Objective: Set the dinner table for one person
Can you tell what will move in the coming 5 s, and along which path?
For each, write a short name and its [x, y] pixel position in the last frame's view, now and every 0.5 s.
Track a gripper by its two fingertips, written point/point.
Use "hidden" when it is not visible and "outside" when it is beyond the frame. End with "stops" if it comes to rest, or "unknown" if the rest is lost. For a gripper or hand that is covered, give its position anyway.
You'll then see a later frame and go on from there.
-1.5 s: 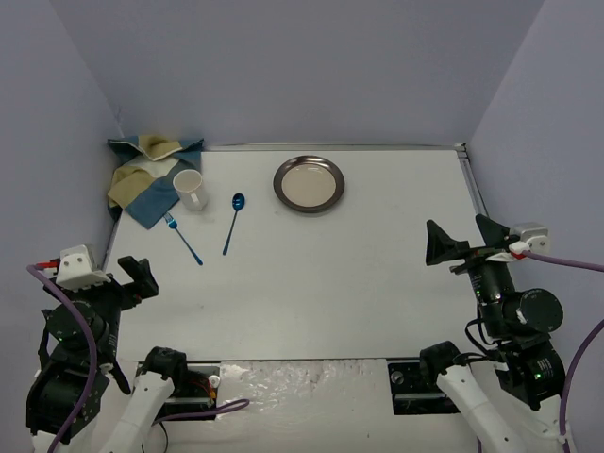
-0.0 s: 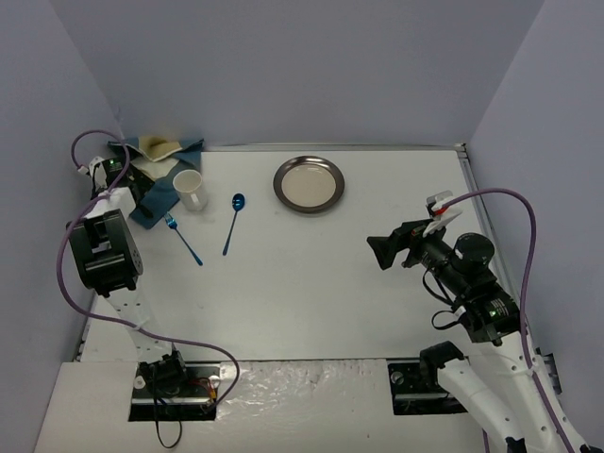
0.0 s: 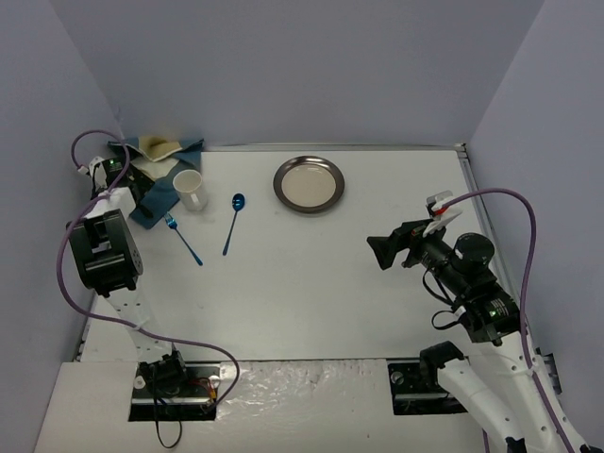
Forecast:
blue and tan cloth placemat: [153, 174] [154, 173] [155, 173] [157, 169] [121, 117] [217, 113] [344, 194] [338, 271] [333, 276] [329, 281] [328, 280]
robot's left gripper: [123, 209]/[142, 187] [126, 212]/[145, 192] [137, 201]/[139, 199] [139, 186]/[139, 186] [81, 62]/[81, 62] [220, 49]/[220, 49] [328, 143]/[328, 143] [298, 273]/[303, 274] [251, 273]/[277, 277] [254, 266]/[275, 268] [250, 264]/[262, 264]
robot's right gripper: [369, 238]/[399, 224] [364, 240]/[394, 227] [364, 240]/[393, 226] [364, 241]/[393, 226] [364, 241]/[393, 227] [368, 234]/[398, 223] [393, 222]/[426, 218] [386, 226]/[419, 233] [367, 243]/[398, 249] [350, 258]/[381, 258] [348, 267]/[379, 265]

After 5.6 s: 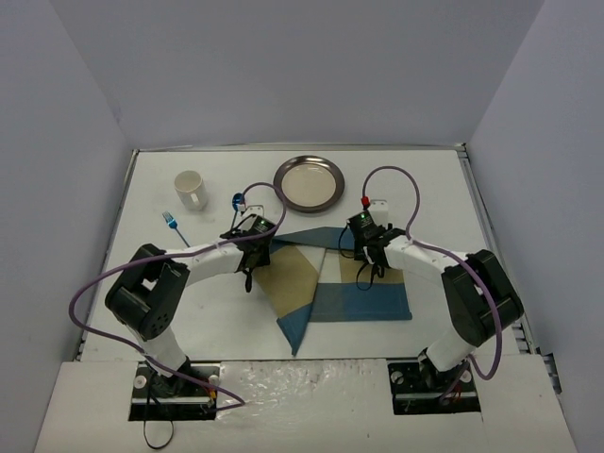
blue and tan cloth placemat: [327, 279] [327, 274] [323, 270] [318, 265] [317, 264] [331, 271] [340, 276] [341, 275] [343, 273] [373, 276] [378, 277]
robot's left gripper: [252, 258]/[259, 258] [251, 250]/[255, 250] [241, 226]/[248, 227] [250, 226]/[272, 229] [262, 262]/[283, 265] [297, 289]/[317, 293] [275, 266]/[299, 268] [250, 252]/[274, 251] [262, 248]/[284, 247] [292, 248]/[314, 250] [299, 241]/[321, 243]
robot's right gripper: [366, 252]/[378, 253] [375, 219]/[377, 219] [358, 201]/[378, 202] [353, 218]/[381, 222] [346, 252]/[371, 259] [383, 263]/[409, 281] [367, 205]/[397, 212] [351, 214]/[376, 208] [355, 217]/[380, 213] [392, 224]/[419, 229] [413, 226]/[441, 231]

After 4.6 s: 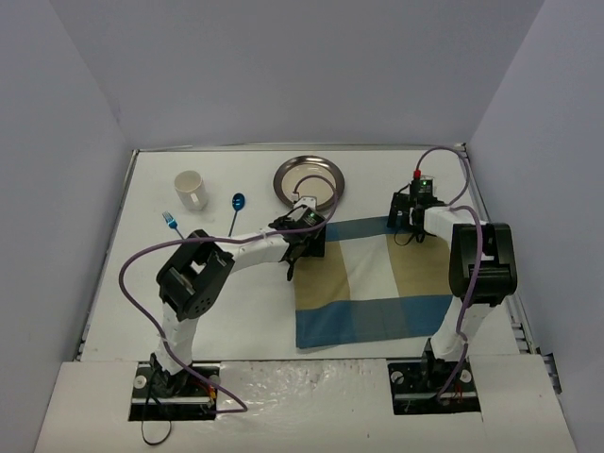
robot's left gripper: [293, 247]/[315, 249] [299, 241]/[321, 243] [300, 239]/[322, 241] [297, 231]/[323, 235] [309, 241]/[330, 245] [308, 258]/[325, 261] [309, 259]/[327, 261] [303, 226]/[334, 227] [266, 208]/[290, 198] [274, 209]/[292, 194] [285, 195]/[294, 184]
robot's right gripper: [395, 225]/[422, 230] [414, 226]/[441, 231] [422, 223]/[450, 229] [428, 197]/[458, 206] [410, 221]/[435, 236] [419, 236]/[438, 257] [428, 235]/[446, 256] [433, 190]/[455, 210] [410, 164]/[432, 173] [386, 175]/[406, 179] [382, 189]/[405, 189]

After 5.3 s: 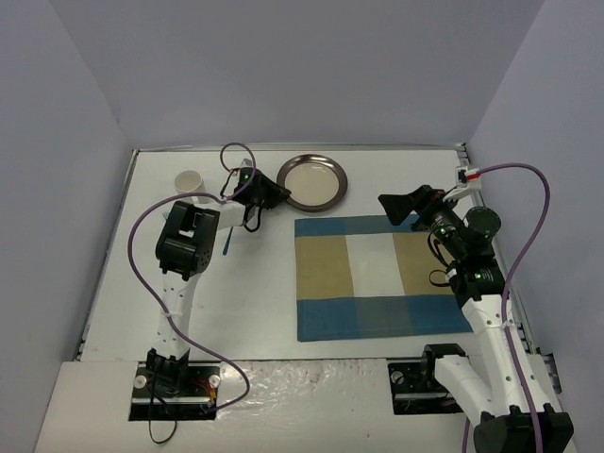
metal-rimmed plate: [312, 183] [312, 186] [330, 205] [379, 265] stops
robot's left gripper: [290, 194]/[291, 193] [289, 193]/[289, 193] [303, 200]/[303, 199] [355, 269]/[355, 269] [361, 265]/[362, 265] [364, 258]/[364, 258] [358, 254]/[358, 254] [358, 257]/[359, 256] [345, 254]/[363, 246] [287, 230]/[315, 224] [162, 181]/[190, 168]
robot's right gripper: [381, 196]/[405, 196] [379, 204]/[404, 203] [381, 212]/[406, 210] [382, 220]/[409, 215] [382, 223]/[409, 217] [382, 224]/[409, 219] [381, 225]/[409, 219] [381, 225]/[408, 220] [382, 226]/[409, 220] [388, 226]/[418, 226] [381, 231]/[410, 234]

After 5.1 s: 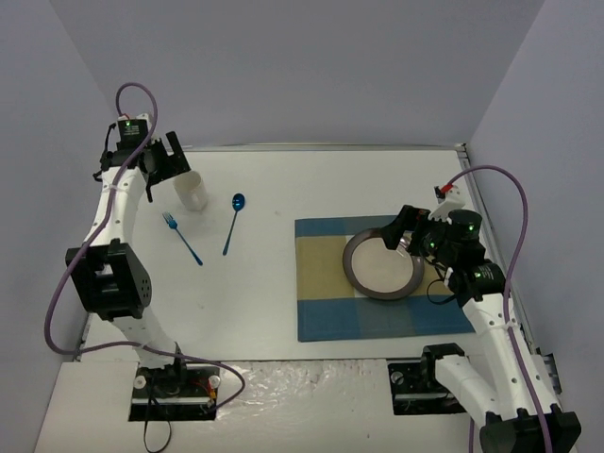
white mug: [191, 190] [191, 190] [192, 187] [208, 181] [242, 198] [264, 211] [269, 210] [270, 210] [286, 208] [318, 206] [347, 204]
robot's left gripper: [162, 180]/[189, 169] [169, 181]/[185, 179] [178, 183]/[182, 183] [181, 182]/[182, 182] [236, 196]/[237, 196] [258, 215]/[259, 215] [263, 214]/[263, 214] [264, 214]/[265, 214] [261, 209]/[270, 209] [235, 199]/[247, 197] [208, 207]/[232, 205]
robot's right gripper: [381, 231]/[410, 234] [377, 233]/[406, 235] [376, 234]/[405, 235] [371, 231]/[399, 231] [305, 239]/[331, 223] [272, 248]/[293, 230] [275, 239]/[289, 228] [282, 231]/[286, 228] [287, 236]/[290, 234] [309, 234]/[311, 232] [358, 211]/[361, 210]

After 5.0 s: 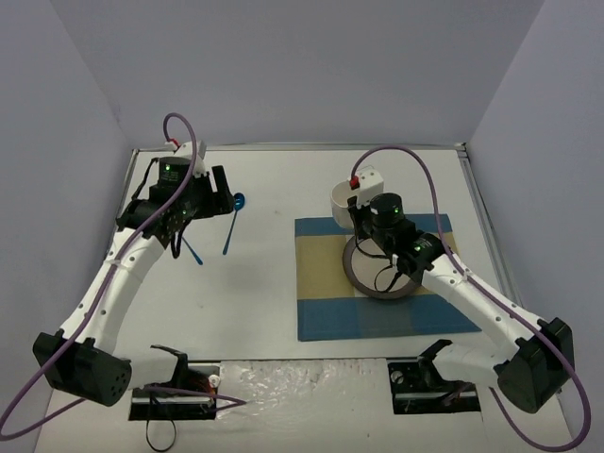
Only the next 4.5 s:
white mug: [347, 204] [373, 206] [401, 209] [429, 211] [432, 211] [434, 211] [435, 212] [435, 215] [435, 216] hidden
robot's left gripper: [210, 205]/[232, 202] [198, 241]/[230, 242] [191, 240]/[224, 241] [184, 242]/[218, 241] [182, 241]/[216, 240] [181, 241]/[215, 240] [180, 241]/[214, 240] [177, 241]/[211, 239] [178, 246]/[211, 242] [177, 235]/[209, 228]
robot's right gripper: [354, 213]/[357, 212] [429, 199]/[432, 198] [439, 210]/[442, 210] [437, 214]/[440, 214] [437, 214]/[439, 214] [438, 214]/[441, 213] [439, 218]/[450, 215] [438, 207]/[469, 202] [422, 183]/[457, 186] [389, 197]/[420, 197]

